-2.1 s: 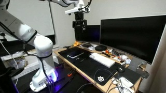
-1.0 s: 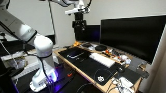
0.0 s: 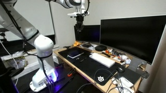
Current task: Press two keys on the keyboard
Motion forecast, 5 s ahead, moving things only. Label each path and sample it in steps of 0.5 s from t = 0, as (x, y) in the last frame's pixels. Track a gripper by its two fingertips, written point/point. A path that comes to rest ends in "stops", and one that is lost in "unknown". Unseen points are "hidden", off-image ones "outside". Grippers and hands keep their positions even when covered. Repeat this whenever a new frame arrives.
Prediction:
gripper: (80, 34)/(79, 34) (84, 35)/(84, 35) (87, 38)/(87, 38) (87, 38)/(87, 38) (87, 40)/(87, 40) (90, 43)/(90, 43) (93, 45)/(93, 45) (96, 47)/(95, 47) (96, 48)/(96, 48) (96, 50)/(96, 50) (98, 53)/(98, 53)

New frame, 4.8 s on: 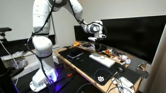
gripper: (98, 52)/(98, 52) (100, 54)/(100, 54) (100, 56)/(100, 56) (100, 57)/(100, 57) (100, 57)/(100, 57) (100, 57)/(100, 57) (100, 57)/(100, 57) (100, 57)/(100, 57) (100, 57)/(100, 57) (101, 55)/(101, 55) (103, 55)/(102, 55)

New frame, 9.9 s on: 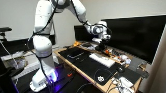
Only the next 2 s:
gripper: (103, 53)/(103, 53) (101, 52)/(100, 52) (101, 52)/(100, 51) (101, 52)/(100, 51) (103, 52)/(99, 50)

